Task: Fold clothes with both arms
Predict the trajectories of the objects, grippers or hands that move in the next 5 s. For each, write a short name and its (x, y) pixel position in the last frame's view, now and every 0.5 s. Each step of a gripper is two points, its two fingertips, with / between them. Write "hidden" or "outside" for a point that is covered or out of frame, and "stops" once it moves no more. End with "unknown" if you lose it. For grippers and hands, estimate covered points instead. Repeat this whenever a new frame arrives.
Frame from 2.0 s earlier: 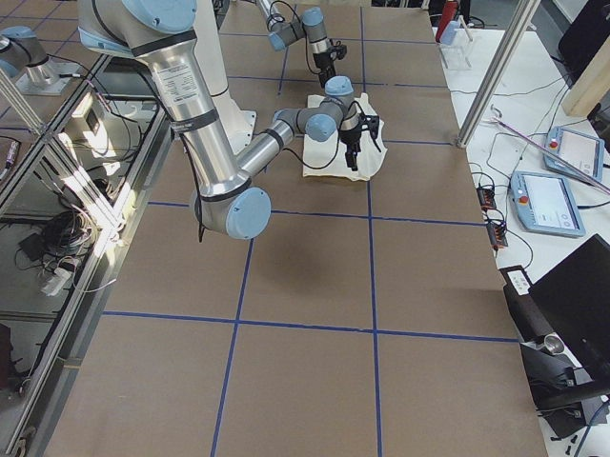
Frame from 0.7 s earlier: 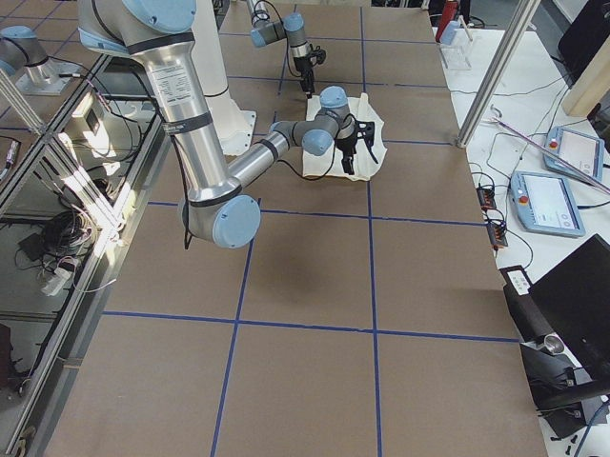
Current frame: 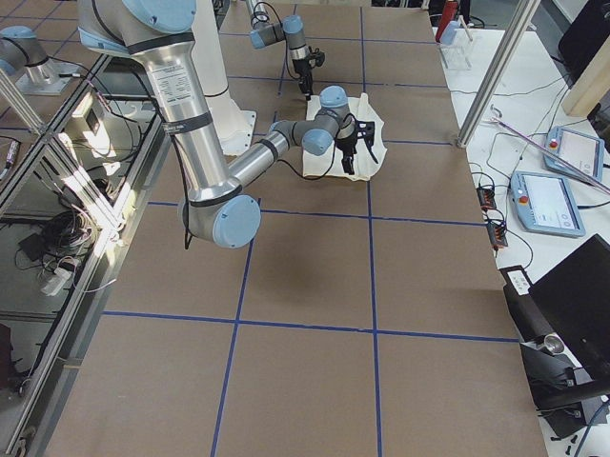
cream shirt: (343, 137) (343, 137) (348, 133) (355, 127) (363, 121) (369, 123) (375, 125) stops
robot's left gripper: (311, 97)/(309, 101) (309, 100)/(307, 103) (308, 101)/(308, 101) (331, 90)/(331, 90) (383, 85)/(383, 85) (413, 98)/(413, 99) (413, 95)/(412, 100) (404, 84)/(399, 96) stops
robot's right gripper: (354, 155)/(352, 174) (354, 155)/(352, 174) (354, 156)/(352, 175) (354, 156)/(352, 175) (354, 155)/(352, 174) (353, 150)/(351, 170) (352, 144)/(349, 163) (355, 129)/(347, 144) (345, 137)/(339, 146) (340, 142)/(335, 150) (339, 143)/(334, 150)

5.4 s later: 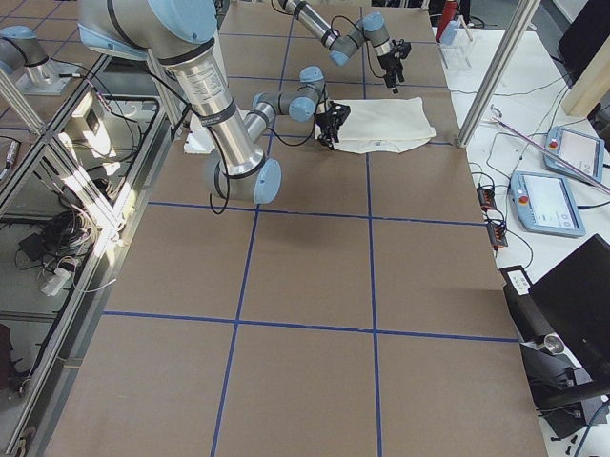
cream shirt: (375, 125) (370, 129) (364, 133) (359, 137) (352, 140) (345, 143) (338, 146) stops
robot's right gripper: (337, 143)/(332, 150) (335, 145)/(334, 148) (334, 147)/(334, 147) (311, 156)/(311, 156) (292, 162)/(291, 165) (288, 149)/(285, 164) (278, 144)/(278, 159) (278, 148)/(280, 157) (280, 152)/(280, 156) stops

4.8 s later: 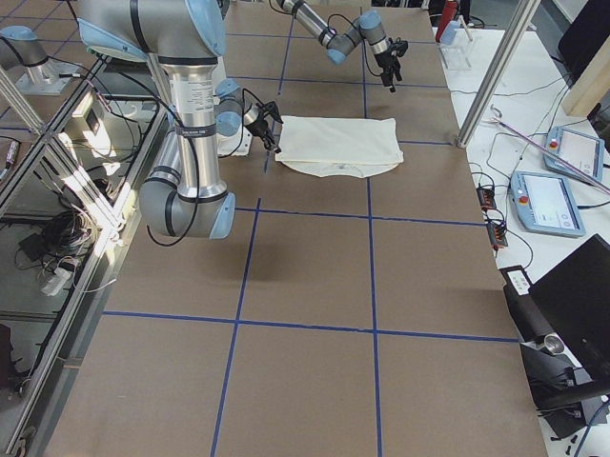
robot's left gripper: (399, 83)/(393, 93) (399, 83)/(393, 93) (399, 83)/(392, 93) (398, 83)/(392, 94) (394, 86)/(389, 95) (364, 96)/(361, 100) (314, 99)/(315, 103) (289, 112)/(290, 116) (283, 117)/(285, 121) stops
robot's right gripper: (280, 152)/(280, 152) (281, 160)/(281, 160) (279, 168)/(279, 168) (277, 155)/(276, 167) (291, 135)/(289, 152) (293, 130)/(288, 151) (295, 131)/(288, 152) (297, 134)/(290, 155) stops

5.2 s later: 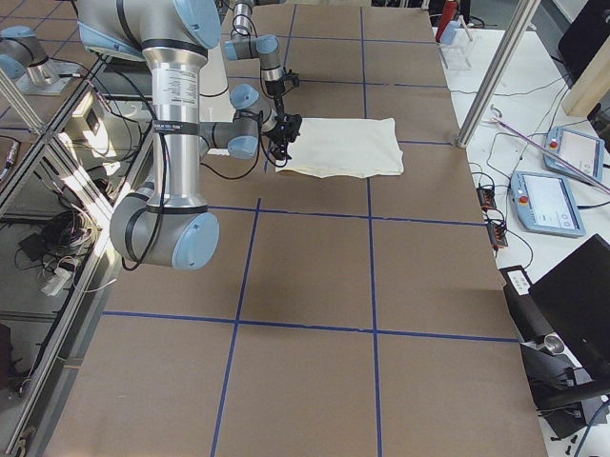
robot's left gripper: (282, 121)/(283, 125) (283, 124)/(283, 124) (283, 123)/(283, 123) (282, 123)/(283, 123) (282, 122)/(283, 123) (282, 122)/(282, 123) (282, 122)/(282, 122) (282, 122)/(282, 122) (282, 122)/(282, 122) (282, 121)/(282, 121) (281, 108)/(281, 108)
robot's right gripper: (298, 136)/(291, 158) (299, 137)/(291, 159) (300, 141)/(289, 161) (299, 149)/(287, 166) (298, 155)/(285, 170) (294, 157)/(282, 173) (295, 157)/(283, 173) (296, 156)/(285, 171) (295, 160)/(289, 167) (292, 163)/(292, 164) (293, 148)/(293, 149)

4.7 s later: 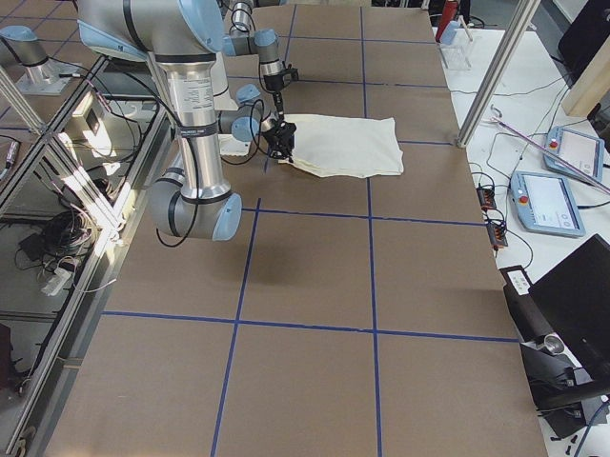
cream shirt: (340, 146) (333, 138) (320, 135) (315, 135) (321, 138) (325, 140) stops
robot's left gripper: (282, 120)/(282, 120) (278, 99)/(278, 99) (269, 73)/(269, 73) (293, 77)/(293, 77) (317, 87)/(317, 87) (325, 98)/(325, 99) (330, 104)/(330, 104) (331, 106)/(331, 106) (340, 97)/(339, 103) (351, 84)/(346, 94) (351, 84)/(346, 94)
robot's right gripper: (293, 161)/(292, 162) (291, 140)/(291, 140) (277, 122)/(276, 123) (287, 130)/(286, 130) (310, 135)/(309, 136) (326, 147)/(325, 148) (332, 150)/(331, 151) (335, 154)/(333, 155) (343, 142)/(334, 155) (330, 129)/(322, 145) (321, 139)/(316, 153)

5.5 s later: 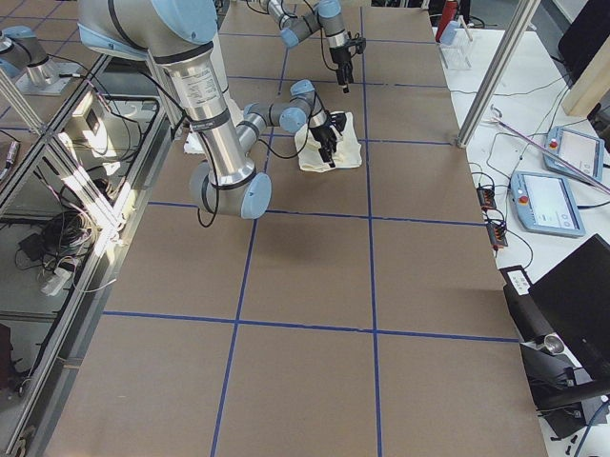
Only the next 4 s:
cream shirt: (328, 142) (341, 149) (350, 153) stops
robot's left gripper: (351, 84)/(346, 94) (350, 85)/(345, 95) (347, 88)/(343, 96) (346, 89)/(342, 98) (345, 89)/(341, 98) (341, 93)/(337, 101) (326, 113)/(318, 117) (328, 120)/(318, 122) (331, 122)/(321, 124)
robot's right gripper: (338, 154)/(334, 167) (377, 160)/(372, 174) (385, 153)/(382, 169) (368, 155)/(366, 171) (381, 168)/(379, 183) (410, 166)/(407, 183) (408, 157)/(406, 175) stops

